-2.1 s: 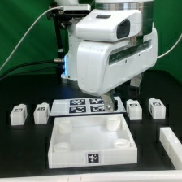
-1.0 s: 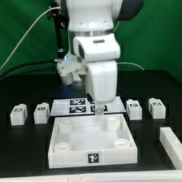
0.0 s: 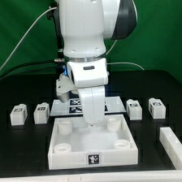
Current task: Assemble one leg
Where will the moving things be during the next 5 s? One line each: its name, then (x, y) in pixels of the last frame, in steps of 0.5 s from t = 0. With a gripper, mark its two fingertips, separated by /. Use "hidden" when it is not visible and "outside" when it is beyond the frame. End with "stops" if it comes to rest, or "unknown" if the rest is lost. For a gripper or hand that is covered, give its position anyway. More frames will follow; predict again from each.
white square tabletop: (93, 141) (103, 144) (113, 147) (123, 150) (131, 154) stops
gripper: (91, 125)/(89, 119) (90, 122)/(90, 121) (90, 122)/(90, 121) (114, 128)/(113, 127) (123, 131)/(123, 130) (123, 133)/(122, 128) (124, 138)/(120, 124) (123, 139)/(119, 123) (131, 113)/(139, 101) (150, 100)/(173, 94) (150, 100)/(176, 95)

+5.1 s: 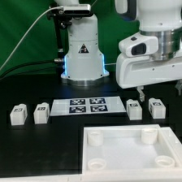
white threaded table leg: (157, 108) (157, 108) (157, 108) (157, 108) (158, 108) (159, 108) (160, 95) (162, 79) (155, 66) (143, 54) (135, 47)
gripper: (148, 99)/(174, 95) (149, 95)/(175, 92) (151, 99)/(176, 97) (148, 106)/(172, 103) (154, 105)/(166, 104) (155, 105)/(166, 104) (156, 89)/(167, 87) (154, 67)/(168, 65) (131, 52)/(147, 50) (124, 46)/(142, 45) (124, 46)/(142, 45)

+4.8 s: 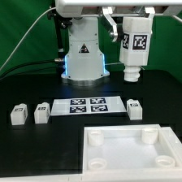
white square tabletop: (131, 154) (131, 154) (131, 154) (131, 154) (131, 154) (131, 154) (131, 154) (131, 154) (131, 151) stops
white threaded table leg: (135, 47) (135, 47) (150, 78) (155, 86) (160, 94) (169, 110) (168, 127) (168, 134) (167, 137) (165, 139) (165, 140)
gripper: (124, 46)/(142, 45) (121, 40)/(140, 40) (139, 69)/(156, 68) (146, 70)/(163, 68) (147, 88)/(162, 85) (160, 106)/(174, 101) (155, 122)/(170, 117) (155, 130)/(169, 125) (155, 130)/(169, 126) (153, 134)/(167, 129) (144, 137)/(175, 127)

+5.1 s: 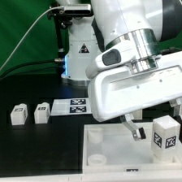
gripper: (144, 137)/(175, 127) (146, 133)/(178, 122) (146, 127)/(179, 115) (146, 127)/(180, 115) (146, 127)/(180, 115) (152, 126)/outside (148, 134)/outside (154, 126)/outside (155, 137)/outside (156, 141)/(180, 124) (159, 137)/(177, 131)

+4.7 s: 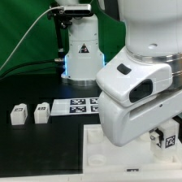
white square tabletop: (129, 150) (130, 150) (130, 150) (131, 152) stops
white threaded table leg: (165, 140) (164, 141) (164, 141) (165, 142) (166, 143) (166, 143) (165, 144) (165, 144) (165, 144) (165, 144) (167, 144)
gripper: (160, 138)/(177, 127) (157, 137)/(177, 133) (155, 132)/(173, 137) (165, 131)/(175, 141) (162, 127)/(180, 145) (156, 129)/outside (143, 147)/(179, 132) (151, 144)/(178, 135) (155, 140)/(174, 142) (161, 135)/(169, 145) (161, 132)/(171, 148)

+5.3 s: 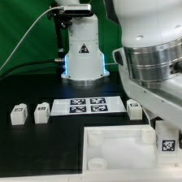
gripper: (157, 129)/outside (148, 138)/outside (159, 138)/(180, 139) (162, 137)/(174, 144) (165, 137)/(170, 145) (153, 136)/outside (148, 142)/outside (157, 140)/(176, 141) (162, 137)/(168, 144) (169, 136)/(170, 145) (164, 133)/outside

